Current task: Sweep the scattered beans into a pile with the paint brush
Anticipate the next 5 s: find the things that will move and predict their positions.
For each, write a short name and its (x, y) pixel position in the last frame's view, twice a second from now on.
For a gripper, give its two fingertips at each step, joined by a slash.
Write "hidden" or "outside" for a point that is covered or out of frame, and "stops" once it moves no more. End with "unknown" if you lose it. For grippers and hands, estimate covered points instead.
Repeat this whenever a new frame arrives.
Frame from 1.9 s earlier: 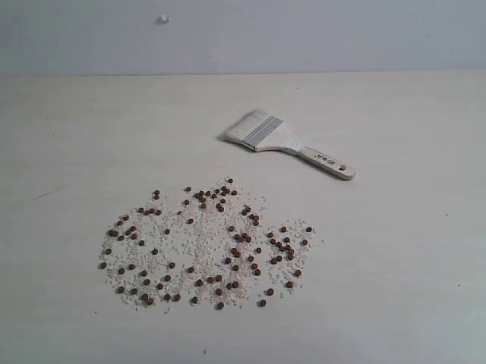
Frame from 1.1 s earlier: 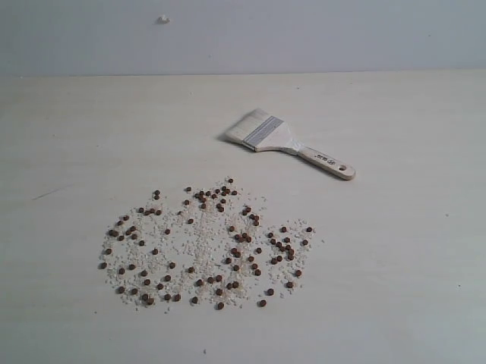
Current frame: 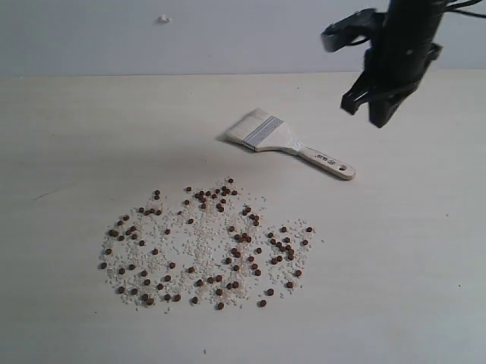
wooden paint brush: (283, 143) (283, 143) (283, 143) (283, 143) (283, 143) (286, 139) (289, 135) (293, 131) (306, 115) (311, 111) (311, 111)
robot's right gripper: (377, 122)/(377, 122) (302, 149)/(319, 131) (309, 164)/(325, 143) (312, 175)/(328, 154) (319, 177)/(337, 156) (319, 174)/(336, 157) (329, 167)/(339, 155) (330, 138)/(341, 126) (334, 111)/(348, 99) (335, 103)/(351, 92) (335, 103)/(351, 92)

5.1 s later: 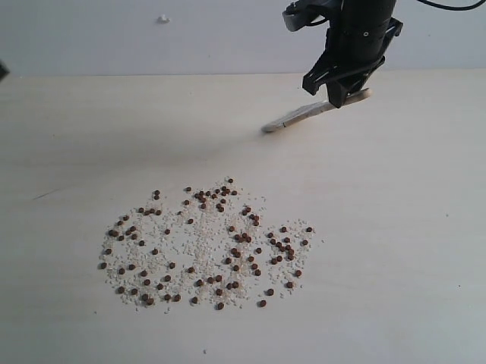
wooden paint brush: (311, 111) (304, 114) (301, 115) (297, 116) (301, 108) (293, 102) (291, 104) (288, 94) (286, 88) (287, 94) (288, 95)
robot's left gripper: outside (162, 41)/(188, 87) (235, 98)/(249, 144) (234, 76)/(250, 120) (234, 90)/(242, 113) (237, 90)/(240, 98) (238, 91)/(241, 98) (242, 92)/(245, 99) (248, 100)/(249, 106) (248, 103)/(249, 109) (249, 92)/(250, 97)
robot's right gripper: (335, 103)/(351, 92) (327, 105)/(343, 95) (323, 106)/(339, 97) (317, 107)/(334, 98) (312, 86)/(329, 79) (304, 82)/(321, 76) outside (336, 18)/(356, 2) (297, 31)/(311, 11) (276, 56)/(290, 40) (253, 51)/(267, 36)

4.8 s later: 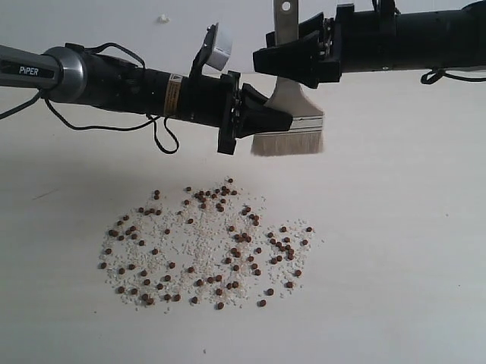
wooden paint brush: (288, 97) (289, 93) (290, 89) (291, 85) (289, 79) (288, 73) (287, 71) (286, 76) (283, 86) (271, 85) (243, 68)
robot's left gripper: (248, 100)/(249, 105) (249, 89)/(250, 94) (249, 85)/(251, 90) (250, 86)/(251, 91) (246, 77)/(253, 98) (168, 54)/(172, 60) (118, 52)/(118, 52) outside outside outside outside
robot's right gripper: (254, 61)/(267, 44) (253, 55)/(266, 42) (254, 54)/(265, 43) (258, 44)/(262, 39) (259, 43)/(261, 40) (258, 28)/(261, 25) (258, 25)/(260, 22) (258, 24)/(260, 22) (251, 35)/(253, 34) (249, 41)/(251, 38) (187, 29)/(188, 24)

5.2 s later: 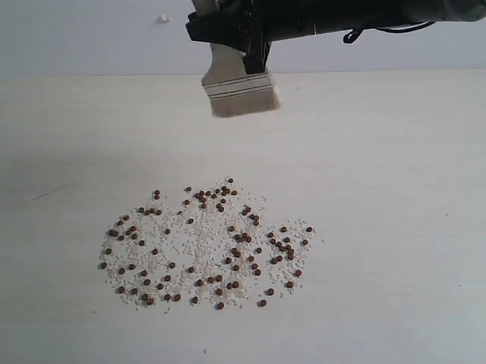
wooden paint brush: (229, 59) (307, 45) (372, 44) (330, 127) (306, 190) (273, 181) (240, 173) (222, 152) (210, 85) (230, 119) (218, 163)
brown beans and white grains: (207, 246) (207, 246) (207, 246) (207, 246) (207, 246) (202, 247) (198, 248) stops
robot's right gripper: (193, 33)/(195, 28) (267, 22)/(270, 15) (301, 23)/(304, 15) (307, 101)/(315, 96) (294, 160)/(301, 155) (257, 156)/(264, 151) (230, 153)/(237, 149) (213, 131)/(221, 128) (187, 65)/(194, 59) (195, 100)/(198, 93) (180, 148)/(182, 142)

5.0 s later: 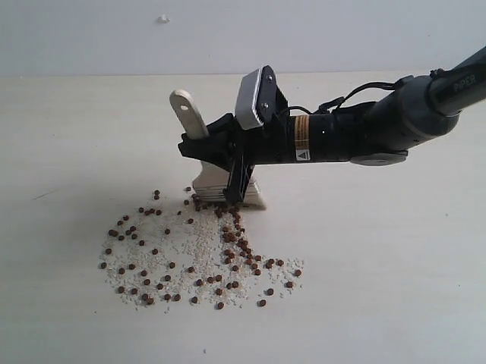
wooden paint brush: (218, 163) (205, 163) (200, 108) (193, 151) (191, 151) (179, 120) (144, 137) (113, 169) (125, 189) (112, 151) (91, 175)
brown beans and white grains: (197, 251) (197, 256) (197, 256) (197, 257) (197, 258) (197, 259) (197, 259) (197, 260) (199, 265) stops
robot's right gripper: (180, 148)/(182, 142) (169, 138)/(171, 133) (165, 90)/(168, 83) (158, 136)/(159, 131) (155, 137)/(157, 134) (147, 100)/(147, 93) (102, 134)/(101, 126) (75, 167)/(74, 160) (80, 178)/(81, 174) (59, 127)/(59, 122) (46, 170)/(44, 162)

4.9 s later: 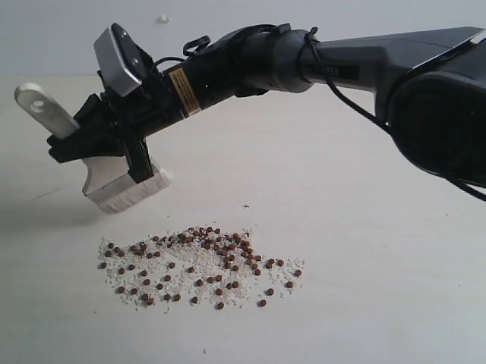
wooden paint brush: (102, 161) (49, 234) (52, 231) (61, 177) (70, 122) (107, 94) (186, 106) (135, 146) (84, 185) (63, 209) (86, 209)
robot's right gripper: (53, 154)/(52, 146) outside outside (12, 237)/(11, 230) (13, 153)/(13, 147) outside (164, 52)/(173, 51) (100, 112)/(112, 111) (40, 154)/(51, 153) (58, 179)/(68, 178) (83, 172)/(92, 171)

